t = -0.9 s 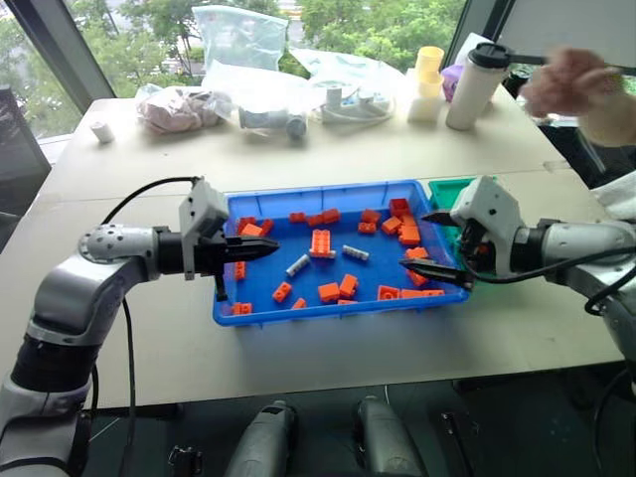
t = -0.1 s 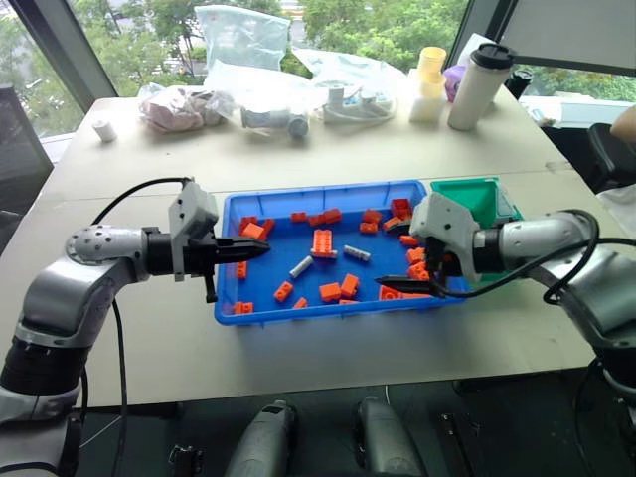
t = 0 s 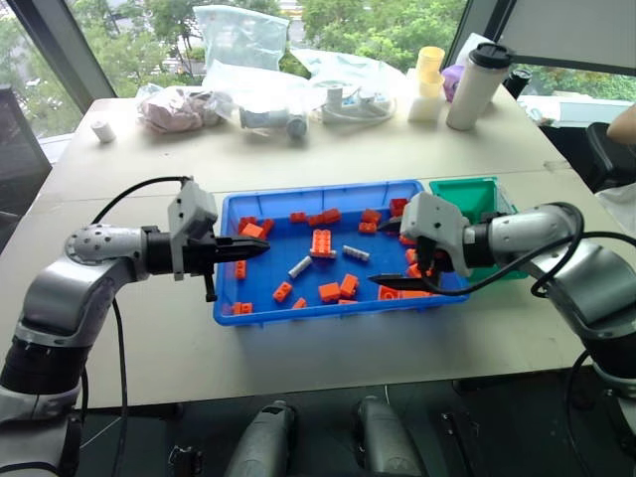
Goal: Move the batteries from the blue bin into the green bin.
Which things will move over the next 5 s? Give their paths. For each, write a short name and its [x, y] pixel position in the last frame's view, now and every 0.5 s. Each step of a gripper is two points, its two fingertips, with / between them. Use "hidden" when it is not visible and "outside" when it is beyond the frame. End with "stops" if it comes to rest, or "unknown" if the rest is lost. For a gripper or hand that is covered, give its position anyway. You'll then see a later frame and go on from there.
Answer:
gray battery: [298, 265] [298, 265] [297, 266] [308, 264] [381, 232] [447, 218] [466, 244] hidden hidden hidden hidden
gray battery: [323, 254] [323, 254] hidden hidden [329, 241] [329, 241] [329, 241] [329, 241] [329, 241] [329, 244] [338, 248]
long orange brick: [321, 242] [321, 242] hidden hidden [340, 232] [340, 232] [340, 232] [340, 232] [340, 232] [343, 234] hidden
left gripper: [270, 245]/[270, 248] [265, 241]/[265, 244] [261, 241]/[261, 243] [265, 240]/[265, 243] [276, 238]/[276, 241] [285, 236]/[285, 239] [286, 236]/[286, 239] [284, 236]/[284, 238] stops
right gripper: [377, 228]/[368, 278] [316, 237]/[324, 284] [288, 251]/[302, 286] [305, 258]/[310, 269] [379, 226]/[380, 237] [450, 199]/[442, 217] [482, 183]/[455, 223] [363, 202]/[344, 243] [334, 216]/[319, 256] [322, 232]/[312, 261] [336, 237]/[329, 249]

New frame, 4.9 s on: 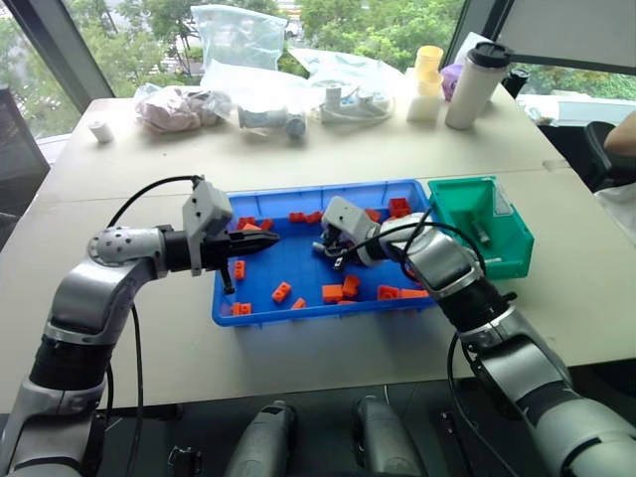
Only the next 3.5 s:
gray battery: [326, 249] [388, 243] [449, 237] hidden hidden [477, 236] [477, 236] [469, 241]
gray battery: hidden hidden [355, 255] [355, 255] [355, 257] [389, 213] [451, 207] [479, 235]
small orange brick: [350, 285] [350, 285] [350, 285] [350, 285] [359, 291] [366, 295] stops
right gripper: [323, 243]/[320, 253] [386, 211]/[365, 229] [450, 179]/[409, 205] [413, 207]/[379, 241] [363, 245]/[349, 268] [394, 211]/[387, 223] [459, 205]/[449, 215] [499, 206]/[468, 234]

